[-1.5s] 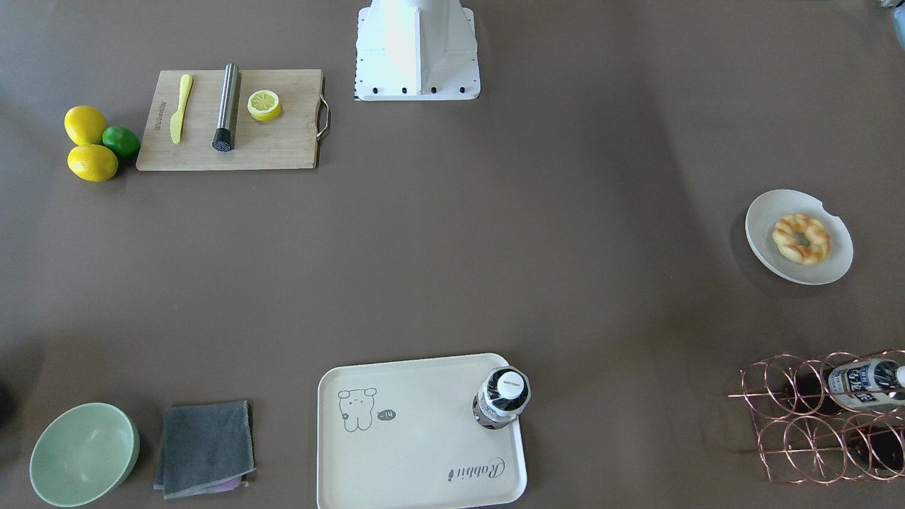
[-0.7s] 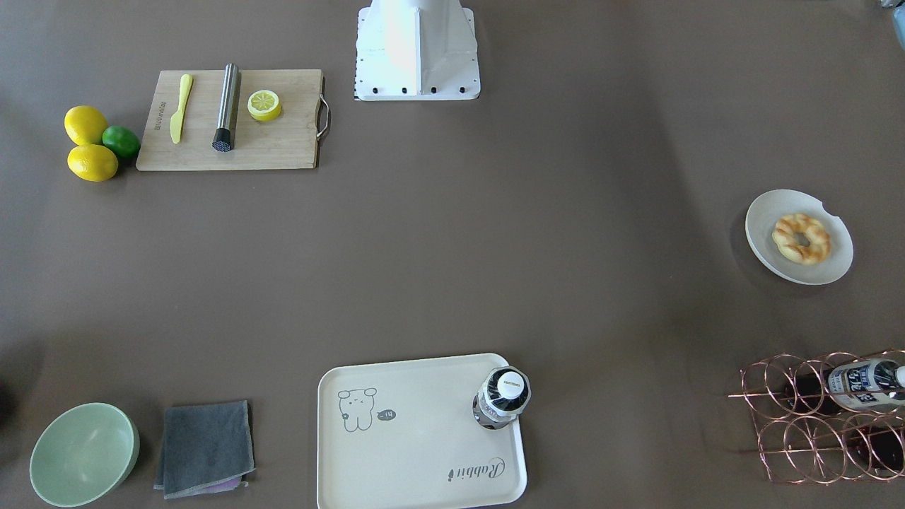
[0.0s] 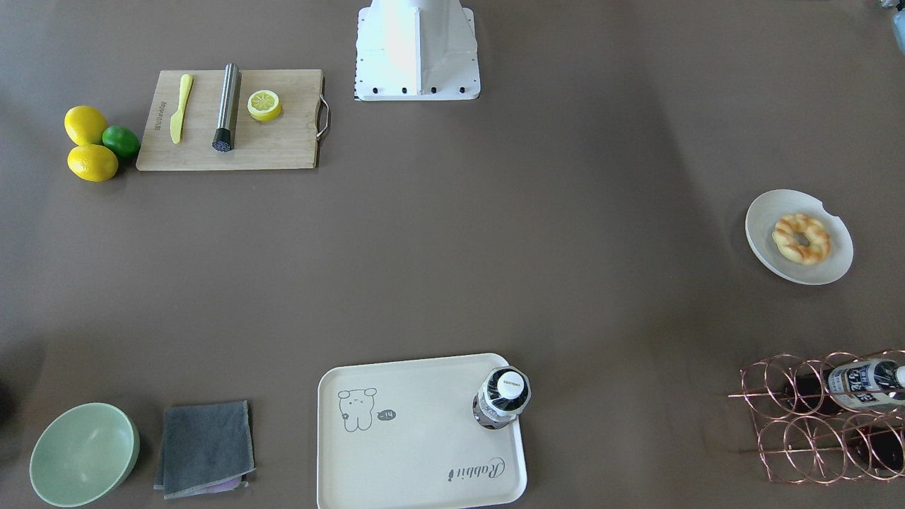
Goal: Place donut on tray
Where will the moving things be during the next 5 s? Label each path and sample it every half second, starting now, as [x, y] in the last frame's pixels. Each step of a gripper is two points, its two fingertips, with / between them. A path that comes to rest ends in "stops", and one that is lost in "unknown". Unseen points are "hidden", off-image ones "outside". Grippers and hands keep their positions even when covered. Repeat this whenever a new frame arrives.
robot's left gripper: outside outside/[897, 167] outside/[903, 189] outside/[903, 205] outside/[874, 225] [897, 245]/[852, 236] [875, 243]/[846, 236] [861, 240]/[840, 234] [858, 242]/[842, 239] [855, 244]/[842, 241] [846, 242]/[846, 242]

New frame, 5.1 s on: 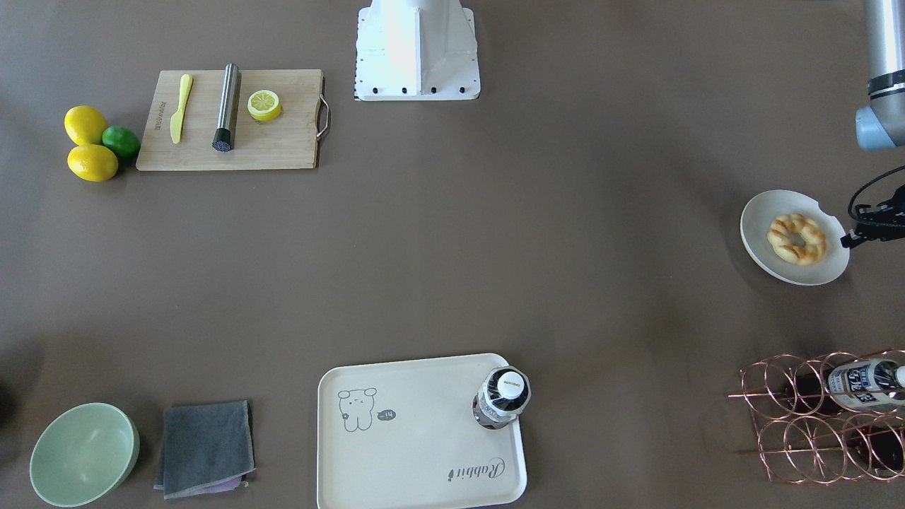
white round plate: [795, 238] [781, 241] [768, 245] [679, 238] [573, 227] [479, 203] [387, 176] [346, 178] [339, 176] stops
golden donut: [797, 239] [784, 243] [770, 247] [688, 239] [589, 229] [498, 204] [408, 176] [368, 178] [362, 176] stops
robot's left gripper: [846, 243]/[845, 242] [834, 246]/[833, 246] [782, 241]/[782, 241] [674, 236]/[673, 236] [558, 204]/[557, 204] [469, 172]/[468, 172] [423, 163]/[423, 163] [400, 160]/[400, 160] stops
robot's right gripper: outside outside outside outside outside [73, 208]/[14, 221] [202, 209]/[150, 217] [277, 185]/[234, 187] [299, 177]/[265, 178] [298, 175]/[276, 176] [289, 172]/[286, 172]

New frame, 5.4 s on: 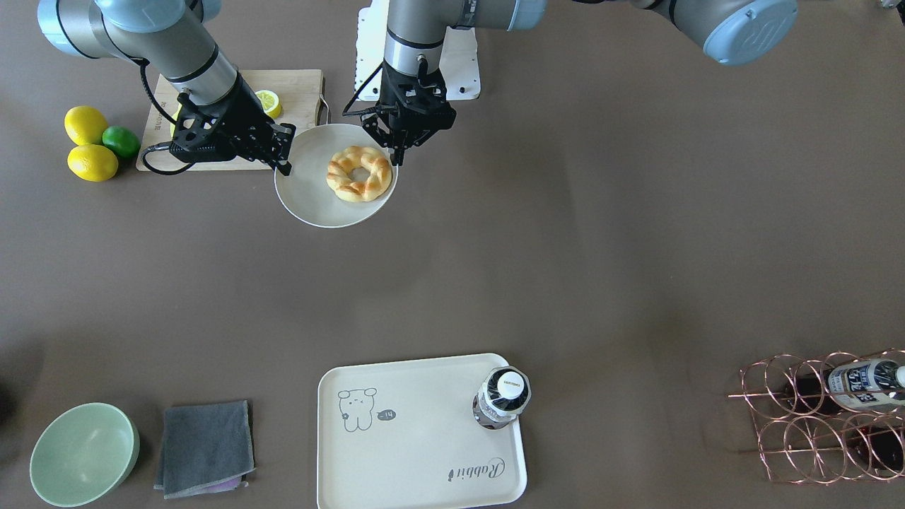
white round plate: [337, 175] [334, 179] [331, 183] [324, 202] [303, 266] [314, 326] [347, 382] [377, 432] [386, 435] [394, 439] [402, 443]
golden donut: [359, 174] [358, 166] [357, 157] [354, 169] [345, 240] [362, 306] [397, 370] [428, 426] [433, 428] [439, 431] [444, 433]
robot's left gripper: [410, 157]/[407, 157] [476, 160]/[436, 157] [513, 164]/[461, 160] [537, 165]/[485, 160] [604, 180]/[550, 174] [681, 194]/[627, 184] [702, 193]/[648, 182] [706, 193]/[652, 183] [705, 194]/[651, 184] [708, 193]/[654, 182] [807, 200]/[750, 185]
robot's right gripper: [287, 172]/[284, 172] [282, 171]/[280, 171] [281, 172]/[279, 172] [276, 178]/[274, 178] [259, 227]/[257, 226] [283, 290]/[282, 288] [347, 358]/[347, 356] [380, 381]/[378, 376] [396, 382]/[378, 350] [325, 335]/[298, 300] [150, 278]/[113, 258]

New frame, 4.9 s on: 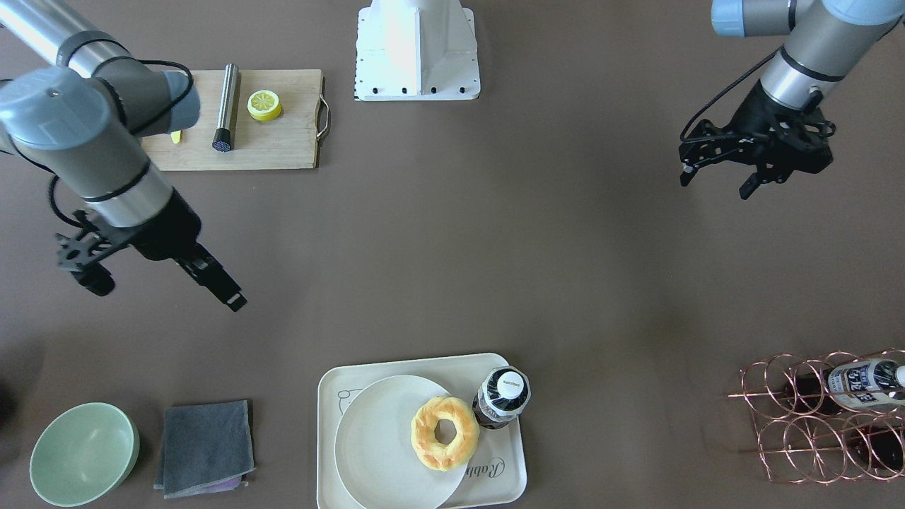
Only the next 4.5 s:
robot's left gripper: [790, 199]/[734, 184] outside/[873, 194] outside outside outside stops
robot's right gripper: [171, 284]/[136, 262] outside outside outside outside outside stops

